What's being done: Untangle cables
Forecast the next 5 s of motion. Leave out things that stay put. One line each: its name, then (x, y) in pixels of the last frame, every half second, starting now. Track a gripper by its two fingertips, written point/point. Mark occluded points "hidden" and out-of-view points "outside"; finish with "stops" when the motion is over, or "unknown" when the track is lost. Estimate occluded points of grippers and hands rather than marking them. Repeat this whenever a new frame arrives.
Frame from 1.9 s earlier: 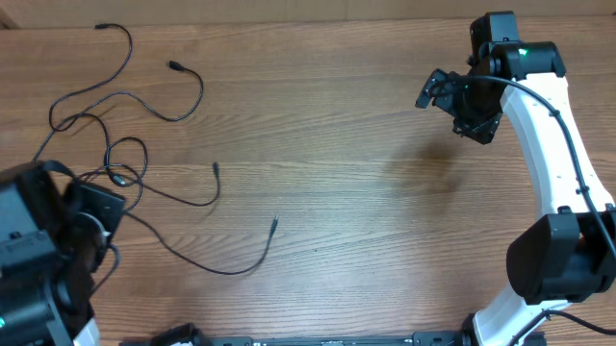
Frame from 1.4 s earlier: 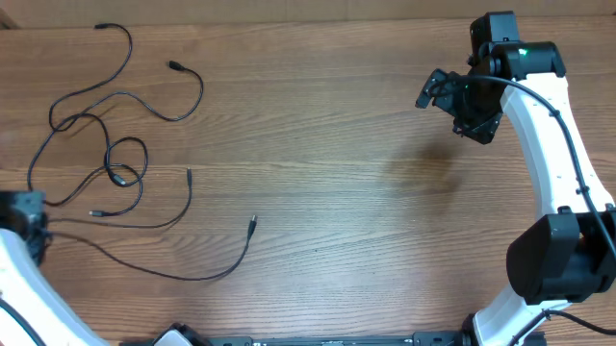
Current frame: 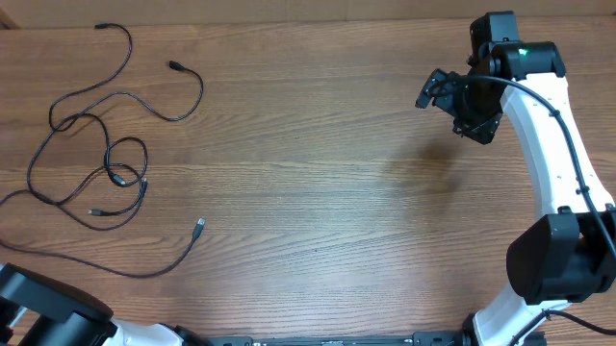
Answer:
robot's left gripper: outside (61, 201)/(67, 170) (178, 157)/(210, 148) (200, 227)/(243, 230) (183, 284)/(239, 292) (182, 294)/(237, 302) (179, 259)/(236, 275) (207, 220)/(257, 259) (197, 205)/(248, 227) (160, 204)/(213, 203) (147, 207)/(200, 201)

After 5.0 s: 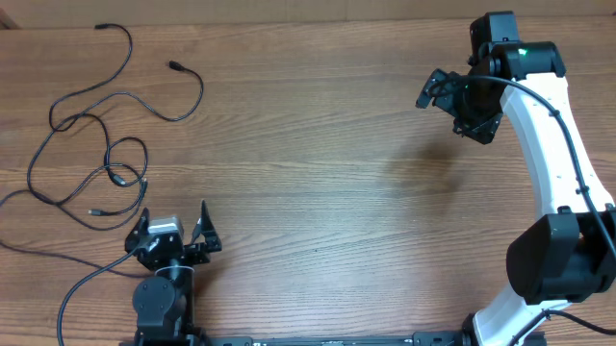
robot's right gripper: (421, 106)/(462, 131) (420, 106)/(462, 131) (421, 106)/(462, 131) (421, 106)/(462, 131) (425, 108)/(469, 130) (433, 96)/(484, 108) (451, 87)/(504, 99) (471, 143)/(525, 149) (460, 185)/(513, 183) (446, 192)/(501, 183) (438, 193)/(490, 183)

